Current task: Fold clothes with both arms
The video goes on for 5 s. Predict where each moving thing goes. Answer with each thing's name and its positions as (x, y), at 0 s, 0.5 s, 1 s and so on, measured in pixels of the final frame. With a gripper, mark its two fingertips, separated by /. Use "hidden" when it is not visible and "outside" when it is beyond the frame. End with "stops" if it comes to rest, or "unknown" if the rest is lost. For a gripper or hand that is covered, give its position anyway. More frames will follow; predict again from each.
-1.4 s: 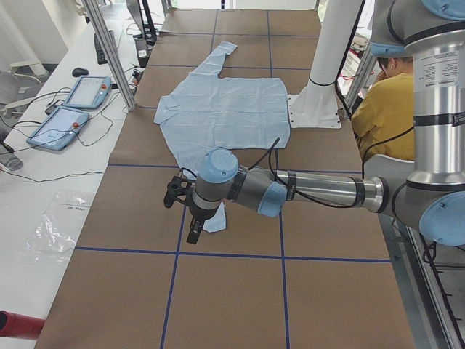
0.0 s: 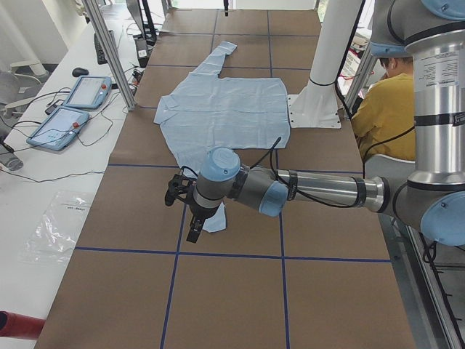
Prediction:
robot's right gripper: (227, 17)/(227, 13) (223, 28)/(223, 24) (222, 37)/(224, 33) (222, 42)/(224, 37) (223, 43)/(225, 39) (224, 45)/(226, 41) (223, 46)/(224, 43) (223, 45)/(223, 44) (219, 43)/(219, 43) (213, 55)/(213, 55) (193, 77)/(193, 77)

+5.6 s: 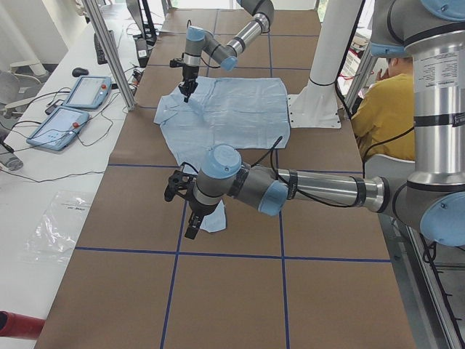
light blue shirt: (218, 124) (218, 124) (218, 124) (218, 124) (218, 124) (218, 124) (219, 123) (220, 120) (221, 118) (222, 117) (223, 116)
robot's left gripper: (189, 234)/(199, 210) (188, 221)/(199, 199) (189, 224)/(196, 203) (191, 235)/(196, 215) (199, 233)/(204, 215) (204, 232)/(208, 217) (206, 230)/(208, 221) (203, 204)/(203, 204) (195, 150)/(195, 150) (195, 104)/(195, 104) (199, 82)/(199, 81)
robot's right gripper: (187, 102)/(187, 102) (187, 112)/(193, 111) (185, 112)/(195, 109) (183, 109)/(194, 106) (184, 101)/(195, 99) (182, 71)/(193, 70) (184, 55)/(194, 54) (181, 43)/(191, 43) (190, 31)/(196, 30) (199, 28)/(203, 26) (202, 28)/(205, 25)

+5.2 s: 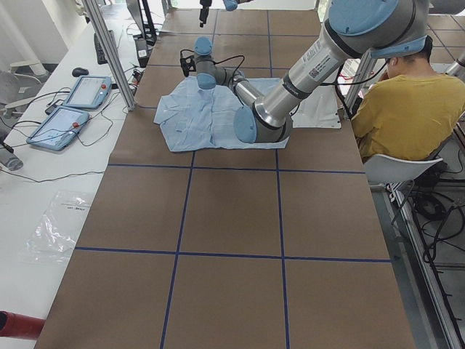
robot's left gripper: (202, 79)/(201, 77) (210, 79)/(206, 63) (215, 89)/(211, 73) (211, 101)/(208, 85) (210, 107)/(207, 91) (210, 110)/(207, 94) (210, 110)/(207, 94) (210, 110)/(207, 94) (211, 112)/(208, 96) (228, 117)/(224, 102) (257, 129)/(252, 114)
robot's right gripper: (202, 28)/(205, 25) (203, 33)/(206, 29) (216, 56)/(221, 52) (246, 74)/(253, 67) (270, 84)/(277, 77) (275, 85)/(281, 78) (275, 85)/(280, 78) (274, 83)/(278, 78) (276, 80)/(276, 80) stops

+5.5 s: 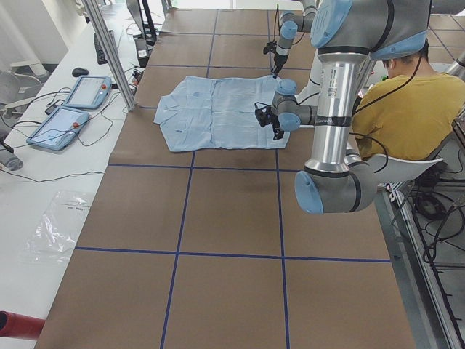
light blue shirt: (224, 115) (224, 115) (224, 115) (224, 115) (223, 114) (221, 112) (212, 112) (205, 113) (198, 113) (195, 114) (195, 114)
robot's left gripper: (274, 139)/(267, 125) (280, 147)/(273, 134) (284, 148)/(277, 137) (284, 149)/(278, 140) (281, 145)/(281, 144) (282, 131)/(282, 131) (259, 111)/(259, 111) (230, 108)/(230, 108) (199, 115)/(199, 115) (172, 126)/(172, 126) (164, 140)/(164, 140)
robot's right gripper: (275, 78)/(275, 78) (275, 78)/(275, 78) (275, 79)/(275, 78) (275, 79)/(275, 78) (275, 79)/(275, 78) (272, 76)/(272, 76) (255, 65)/(255, 65) (230, 56)/(230, 56) (209, 56)/(209, 56) (190, 67)/(190, 67) (187, 74)/(187, 74)

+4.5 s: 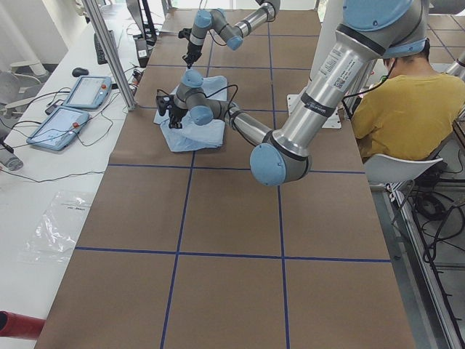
light blue shirt: (195, 114) (194, 114) (194, 114) (194, 114) (194, 114) (194, 114) (194, 114) (194, 114) (196, 112) (202, 107) (221, 99)
robot's left gripper: (171, 127)/(171, 127) (164, 140)/(164, 140) (163, 140)/(163, 140) (162, 141)/(162, 140) (162, 139)/(161, 134) (164, 138)/(163, 132) (163, 141)/(162, 135) (162, 142)/(161, 136) (161, 143)/(161, 137) (161, 144)/(160, 138) (164, 136)/(163, 130)
robot's right gripper: (190, 68)/(190, 68) (187, 74)/(187, 74) (185, 72)/(186, 72) (184, 73)/(187, 72) (187, 76)/(194, 72) (209, 77)/(219, 73) (219, 79)/(227, 75) (217, 82)/(225, 79) (219, 81)/(221, 80) (228, 72)/(228, 72) (258, 66)/(258, 66)

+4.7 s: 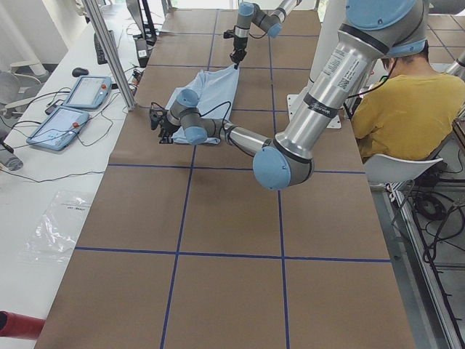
light blue shirt: (204, 105) (229, 96) (240, 93) (243, 94) (245, 94) (245, 95) (244, 96) (241, 97) (230, 103) (218, 109) (211, 112)
robot's left gripper: (161, 143)/(161, 137) (168, 132)/(167, 126) (194, 116)/(192, 108) (225, 120)/(220, 109) (240, 126)/(234, 115) (240, 126)/(235, 116) (236, 125)/(233, 120) (218, 124)/(218, 124) (180, 119)/(180, 119) (163, 116)/(162, 109) (169, 117)/(167, 105)
robot's right gripper: (236, 69)/(236, 69) (271, 66)/(272, 66) (302, 70)/(304, 67) (271, 66)/(279, 61) (239, 59)/(250, 56) (236, 59)/(246, 56) (236, 59)/(246, 56) (236, 59)/(246, 56) (233, 59)/(244, 57) (231, 62)/(241, 60) (240, 82)/(248, 78)

